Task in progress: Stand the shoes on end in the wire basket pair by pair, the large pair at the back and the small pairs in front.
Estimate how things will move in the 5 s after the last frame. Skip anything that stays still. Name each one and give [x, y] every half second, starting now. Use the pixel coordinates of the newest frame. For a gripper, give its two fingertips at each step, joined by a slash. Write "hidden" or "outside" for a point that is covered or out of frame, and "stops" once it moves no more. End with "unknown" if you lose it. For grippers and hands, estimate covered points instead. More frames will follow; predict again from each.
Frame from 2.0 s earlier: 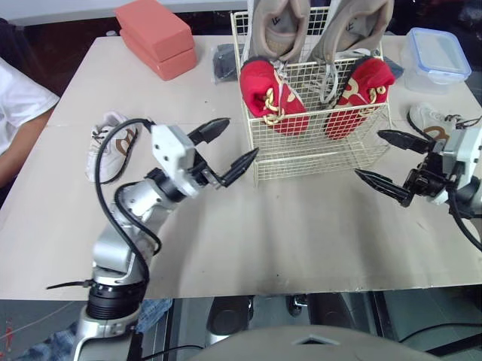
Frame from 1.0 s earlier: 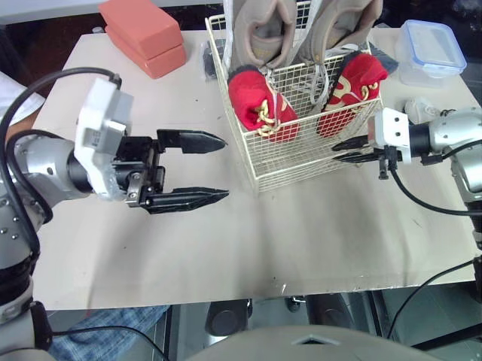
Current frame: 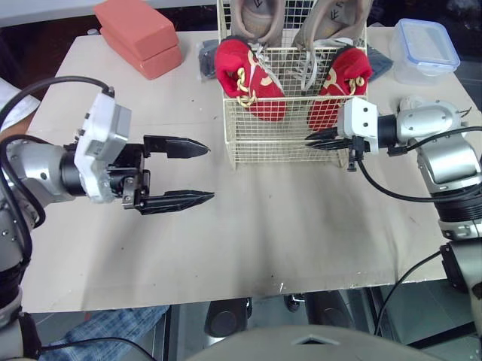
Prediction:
cream wire basket: [294, 81] [304, 83] stops
small white sneaker: [435, 124] [435, 124] [435, 124] [435, 124] [435, 124] [435, 124] [441, 111] [456, 80] [390, 110] [324, 140] [287, 165]
left gripper: [210, 150]/[215, 194] [200, 135]/[211, 176] [214, 96]/[233, 143] [244, 88]/[262, 138] [267, 97]/[283, 149] [276, 101]/[289, 154] [280, 99]/[292, 154] [285, 100]/[297, 153] [270, 94]/[281, 147] [255, 89]/[264, 141] [270, 130]/[273, 175]
right gripper: [305, 138]/[305, 144] [324, 114]/[316, 152] [417, 109]/[406, 126] [465, 125]/[448, 130] [476, 127]/[448, 133] [471, 131]/[451, 135] [460, 133]/[453, 135] outside outside [376, 117]/[375, 127] [321, 141]/[320, 144]

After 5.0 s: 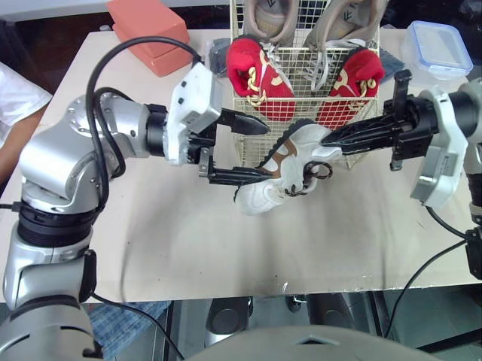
small white sneaker: [287, 165] [275, 161] [274, 150] [283, 138] [287, 128] [312, 116] [361, 106] [360, 119] [357, 119] stops
left gripper: [270, 130]/[273, 175] [268, 151]/[270, 175] [264, 145]/[269, 162] [271, 136]/[278, 152] [277, 126]/[286, 155] [276, 116]/[287, 156] [268, 108]/[282, 151] [266, 111]/[281, 152] [258, 115]/[274, 154] [206, 104]/[227, 135] [118, 101]/[146, 116]
right gripper: [321, 141]/[320, 144] [307, 134]/[307, 137] [335, 118]/[331, 165] [320, 117]/[304, 143] [310, 114]/[298, 129] [330, 107]/[324, 118] [376, 103]/[370, 112] [381, 121]/[372, 129] [409, 130]/[381, 136] [381, 143]/[352, 171] [331, 154]/[309, 200]

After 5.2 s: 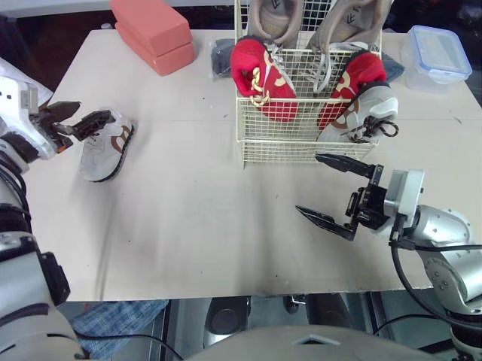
small white sneaker: [106, 147] [106, 147] [106, 147] [104, 148] [95, 84] [216, 31] [282, 30] [283, 46] [283, 61] [280, 78] [272, 91]
left gripper: [81, 104]/[111, 112] [62, 110]/[94, 112] [62, 127]/[96, 130] [93, 138]/[97, 138] [77, 77]/[81, 80] [186, 0]/[193, 2] [252, 3]/[262, 5] [249, 18]/[267, 33] [246, 34]/[273, 60] [248, 54]/[270, 80] [252, 76]/[260, 87]
right gripper: [315, 156]/[295, 206] [313, 158]/[293, 206] [313, 158]/[292, 205] [314, 160]/[293, 207] [315, 145]/[290, 193] [313, 84]/[283, 117] [319, 54]/[285, 67] [315, 65]/[291, 76] [312, 76]/[298, 85] [307, 89]/[299, 97] [307, 100]/[295, 112]

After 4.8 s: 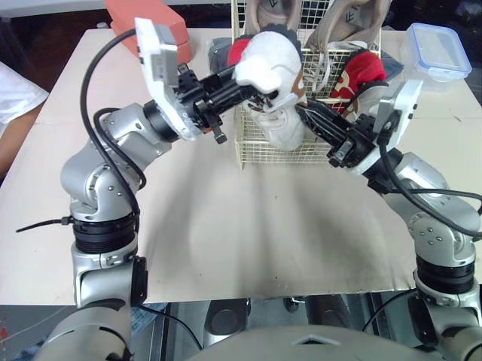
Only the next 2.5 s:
small white sneaker: [273, 88] [270, 96] [257, 93] [251, 101] [251, 114] [257, 118]
left gripper: [254, 71]/[261, 85] [250, 83]/[257, 90] [234, 87]/[241, 98] [228, 98]/[235, 110] [227, 113]/[239, 127] [218, 124]/[253, 142]
right gripper: [304, 98]/[295, 106] [313, 102]/[295, 121] [343, 116]/[318, 146] [360, 125]/[330, 163] [366, 131]/[333, 171] [364, 133]/[330, 174]

